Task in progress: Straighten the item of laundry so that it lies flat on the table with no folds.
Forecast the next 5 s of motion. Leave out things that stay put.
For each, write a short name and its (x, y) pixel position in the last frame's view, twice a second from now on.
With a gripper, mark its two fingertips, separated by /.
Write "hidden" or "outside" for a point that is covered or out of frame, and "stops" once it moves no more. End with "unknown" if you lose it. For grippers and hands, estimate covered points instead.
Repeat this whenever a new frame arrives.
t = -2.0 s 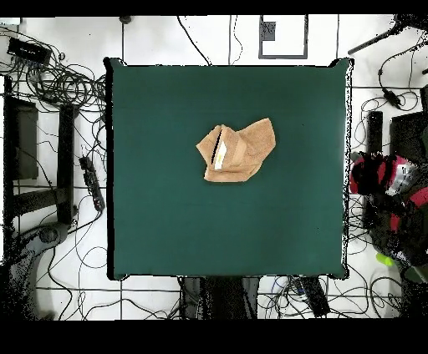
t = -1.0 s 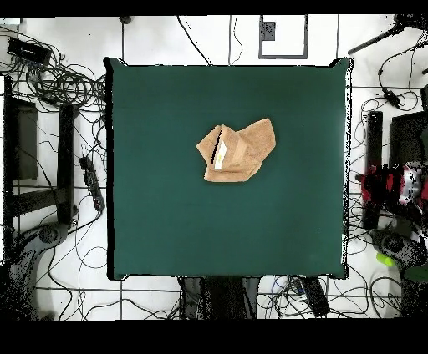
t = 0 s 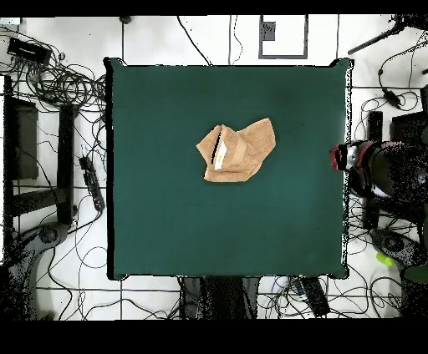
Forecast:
tan towel with white label: (235, 152) (235, 152) (235, 152) (235, 152) (228, 149) (228, 146) (225, 142) (221, 137) (220, 136) (221, 136) (221, 132)
gripper: (341, 151)/(358, 151) (326, 149)/(341, 149) (307, 151)/(320, 151) (271, 151)/(284, 149) (251, 142)/(264, 140) (253, 138)/(266, 135) (248, 130)/(262, 130) (241, 123)/(254, 126) (242, 119)/(255, 121) (237, 115)/(250, 117) (236, 112)/(248, 115)

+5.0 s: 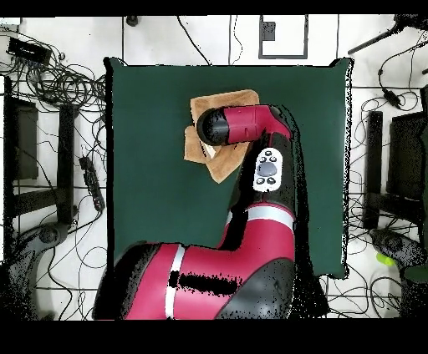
tan towel with white label: (221, 132) (220, 129) (216, 124) (210, 122) (212, 126) (232, 124) (235, 124) (234, 124) (232, 133) (233, 137) (234, 140)
gripper: (237, 112)/(249, 115) (233, 107)/(245, 112) (230, 104)/(240, 111) (221, 104)/(231, 112) (231, 110)/(241, 118) (258, 112)/(267, 120) (260, 112)/(269, 119) (253, 120)/(263, 126) (246, 146)/(257, 152) (248, 154)/(259, 159) (248, 155)/(259, 161)

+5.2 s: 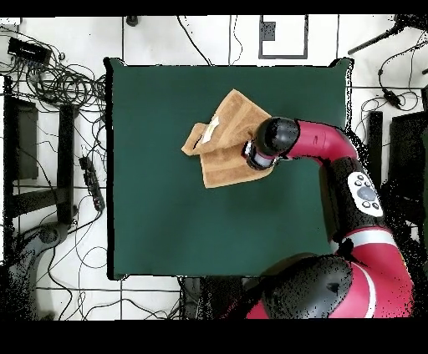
gripper: (248, 158)/(259, 163) (248, 158)/(259, 163) (248, 158)/(260, 162) (251, 151)/(263, 155) (262, 142)/(276, 146) (267, 137)/(281, 142) (261, 139)/(274, 144) (257, 144)/(270, 148) (251, 143)/(263, 147) (243, 147)/(255, 151) (239, 166)/(250, 171)

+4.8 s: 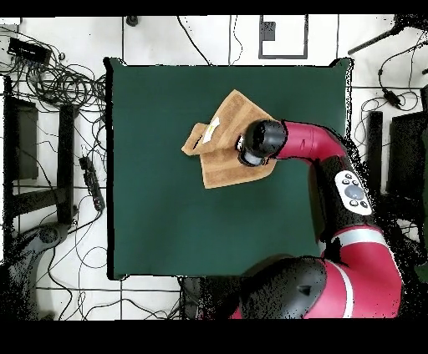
gripper: (243, 148)/(254, 152) (234, 181)/(246, 186) (231, 189)/(243, 195) (236, 177)/(248, 183) (237, 162)/(250, 169) (230, 149)/(242, 157) (220, 145)/(232, 153) (207, 139)/(219, 145) (216, 135)/(229, 141) (223, 143)/(235, 148) (221, 154)/(232, 161)

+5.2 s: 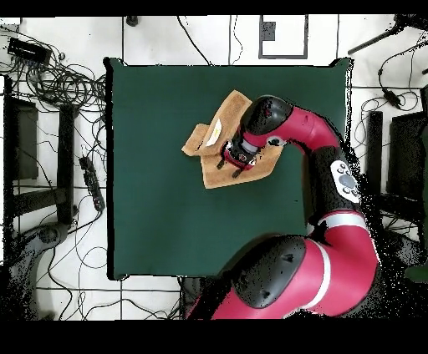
tan towel with white label: (236, 142) (236, 141) (237, 138) (237, 138) (237, 138) (237, 138) (237, 138) (236, 139) (236, 145) (234, 151) (234, 157)
gripper: (222, 167)/(233, 174) (238, 170)/(249, 176) (253, 143)/(264, 150) (265, 119)/(277, 126) (267, 116)/(278, 123) (265, 114)/(276, 121) (258, 119)/(268, 126) (256, 121)/(265, 129) (255, 131)/(265, 138) (253, 140)/(263, 148) (254, 147)/(264, 154)

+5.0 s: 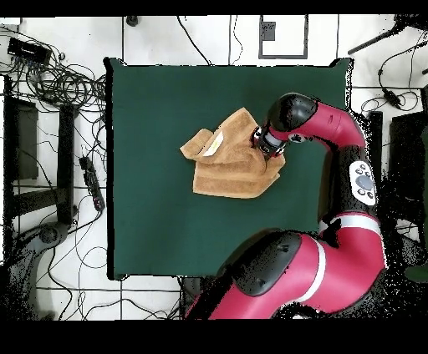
tan towel with white label: (234, 158) (233, 173) (231, 184) stops
gripper: (255, 150)/(265, 157) (253, 172)/(264, 178) (252, 192)/(263, 198) (257, 190)/(269, 196) (293, 171)/(306, 178) (325, 146)/(338, 154) (337, 121)/(352, 127) (323, 109)/(337, 112) (300, 117)/(313, 119) (291, 117)/(304, 120) (277, 111)/(289, 116)

